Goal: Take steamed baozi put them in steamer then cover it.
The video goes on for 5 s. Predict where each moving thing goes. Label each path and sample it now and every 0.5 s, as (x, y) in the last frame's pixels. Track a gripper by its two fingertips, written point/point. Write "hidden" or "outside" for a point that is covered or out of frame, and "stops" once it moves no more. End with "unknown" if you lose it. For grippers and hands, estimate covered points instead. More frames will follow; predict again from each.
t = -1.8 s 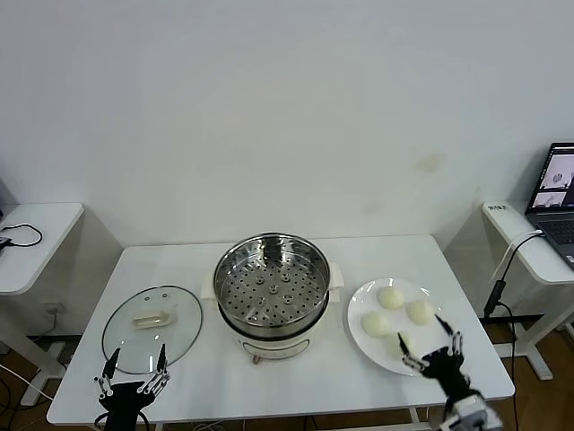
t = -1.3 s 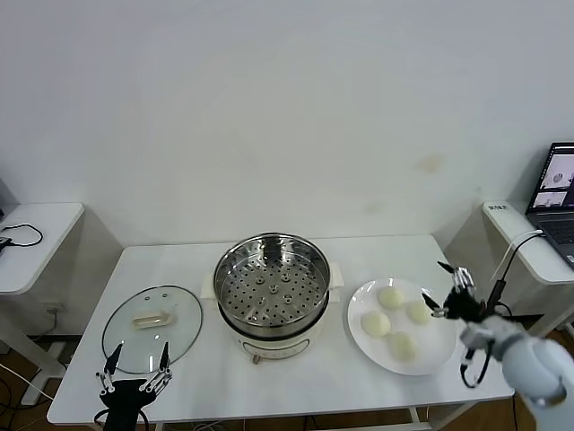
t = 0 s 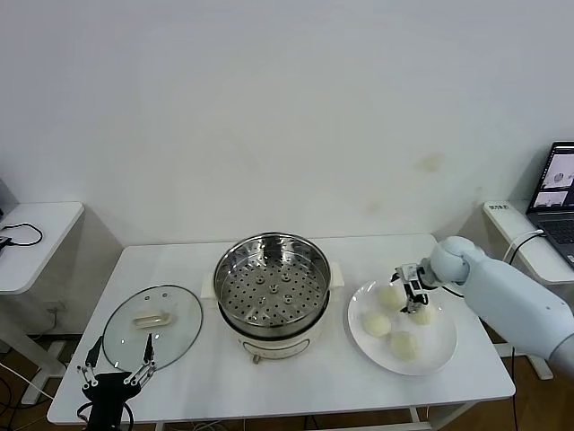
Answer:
white baozi: (390, 297) (390, 296) (389, 293) (378, 274) (350, 233) (299, 232) (272, 252) (267, 260) stops
robot's left gripper: (101, 338)/(148, 336) (100, 339)/(148, 336) (101, 339)/(148, 336) (104, 334)/(151, 333) (103, 332)/(150, 330) (98, 332)/(145, 330) (93, 332)/(141, 329) (93, 331)/(140, 328) (93, 330)/(141, 328) (91, 322)/(139, 320) (95, 315)/(143, 315)
robot's right gripper: (395, 284)/(402, 313) (391, 285)/(397, 309) (392, 288)/(397, 306) (392, 263)/(396, 282) (352, 216)/(357, 236) (283, 224)/(294, 243) (262, 248)/(279, 261) (261, 254)/(280, 263) (257, 245)/(285, 259) (292, 215)/(313, 243) (370, 246)/(382, 280)

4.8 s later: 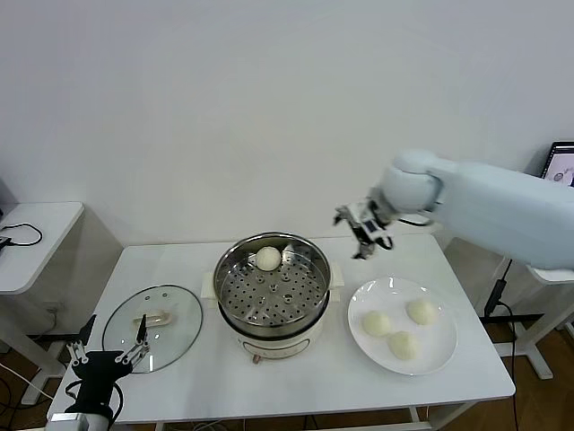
white baozi: (376, 324) (376, 324) (376, 324) (376, 324) (376, 320) (380, 307) (377, 274) (337, 246) (291, 261) (244, 277) (238, 280)
robot's left gripper: (94, 316)/(142, 316) (95, 313)/(143, 314) (92, 313)/(140, 314) (91, 314)/(138, 315) (91, 315)/(138, 315) (93, 312)/(141, 313) (97, 307)/(144, 309) (89, 304)/(137, 305) (81, 300)/(130, 301) stops
robot's right gripper: (348, 231)/(362, 263) (387, 276)/(398, 310) (387, 301)/(397, 333) (375, 307)/(383, 338) (372, 310)/(378, 334) (379, 297)/(385, 320) (381, 256)/(387, 281) (322, 227)/(327, 254) (265, 247)/(269, 273) (237, 266)/(240, 291) (238, 265)/(243, 296)

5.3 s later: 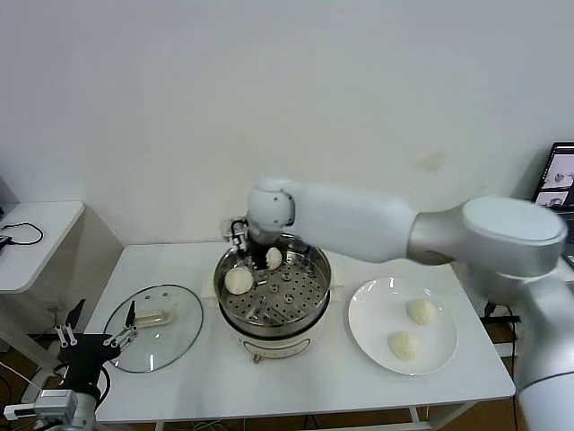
white baozi: (403, 346) (403, 346) (403, 346) (403, 346) (403, 346) (403, 343) (409, 326) (399, 275) (342, 245) (274, 265) (255, 298)
robot's left gripper: (83, 301)/(132, 302) (94, 304)/(142, 306) (101, 310)/(148, 312) (97, 313)/(144, 315) (93, 314)/(140, 316) (93, 313)/(140, 315) (95, 311)/(142, 313) (96, 307)/(143, 310) (89, 308)/(137, 309) (83, 308)/(132, 308) (82, 308)/(130, 308)
robot's right gripper: (252, 253)/(261, 284) (323, 249)/(337, 282) (392, 285)/(408, 320) (407, 318)/(421, 352) (404, 328)/(418, 361) (399, 332)/(409, 358) (406, 320)/(415, 343) (400, 263)/(408, 287) (336, 228)/(346, 253) (267, 260)/(283, 281) (247, 292)/(268, 307)

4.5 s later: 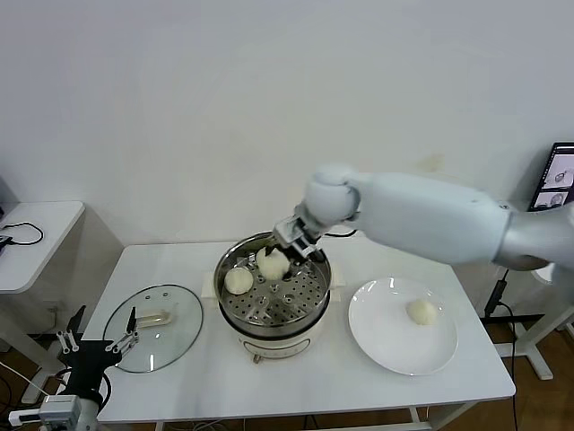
white baozi: (274, 265) (255, 298) (255, 305) stops
white baozi: (421, 312) (421, 312) (421, 312) (421, 312) (421, 312) (421, 312) (421, 312) (421, 312) (421, 310) (421, 300) (421, 291)
robot's left gripper: (83, 308)/(132, 308) (82, 308)/(130, 308) (83, 309)/(131, 309) (86, 305)/(134, 306) (95, 301)/(142, 304) (102, 304)/(149, 308) (99, 307)/(146, 312) stops
robot's right gripper: (267, 260)/(283, 281) (247, 292)/(268, 307) (246, 301)/(271, 313) (250, 281)/(282, 298) (314, 246)/(337, 275) (400, 265)/(413, 300) (439, 294)/(448, 327) (439, 297)/(445, 329) (426, 297)/(431, 326) (424, 302)/(427, 323) (427, 293)/(431, 313)

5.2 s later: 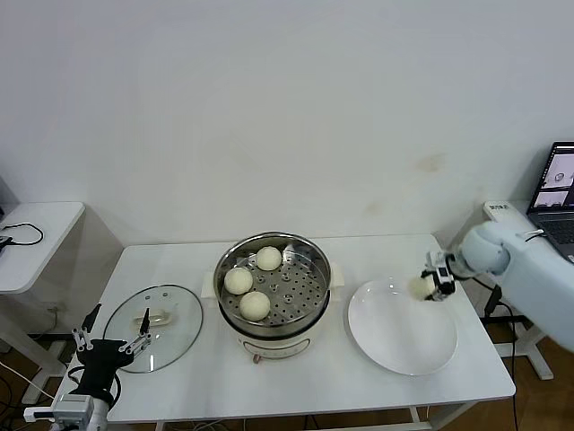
white baozi: (422, 287) (372, 240) (309, 244) (291, 269) (291, 281) stops
robot's left gripper: (99, 306)/(146, 310) (102, 304)/(149, 308) (99, 302)/(146, 306) (101, 301)/(148, 305) (104, 301)/(150, 305) (103, 300)/(150, 304) (102, 300)/(149, 304) (95, 308)/(142, 310) (83, 302)/(126, 314) (112, 322)/(130, 343) (133, 316)/(143, 338)
robot's right gripper: (424, 278)/(427, 299) (375, 229)/(378, 251) (314, 232)/(315, 256) (294, 260)/(295, 283) (297, 272)/(298, 294) (300, 259)/(301, 292) (297, 242)/(293, 276) (314, 219)/(293, 251) (403, 239)/(367, 255) (469, 283)/(428, 287) (485, 307)/(444, 308)

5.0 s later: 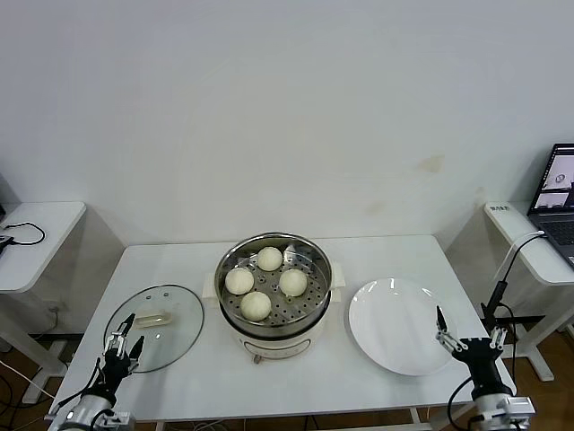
glass lid with cream handle: (152, 329) (152, 329) (152, 329) (153, 328) (153, 327) (143, 324) (126, 321) (111, 304) (170, 278) (221, 274) (255, 275)
robot's left gripper: (133, 316)/(143, 338) (142, 298)/(150, 320) (145, 292)/(152, 314) (146, 289)/(153, 311) (148, 297)/(152, 307) (148, 300)/(148, 302) (125, 292)/(126, 294) (106, 273)/(108, 275) (163, 245)/(164, 247) (218, 240)/(218, 242) (256, 240)/(257, 242)
robot's right gripper: (485, 307)/(444, 308) (490, 316)/(448, 316) (487, 321)/(446, 321) (482, 323)/(442, 323) (476, 326)/(436, 326) (472, 324)/(432, 326) (467, 323)/(427, 325) (456, 320)/(417, 325) (442, 324)/(404, 330) (431, 327)/(394, 335) (422, 334)/(385, 342)

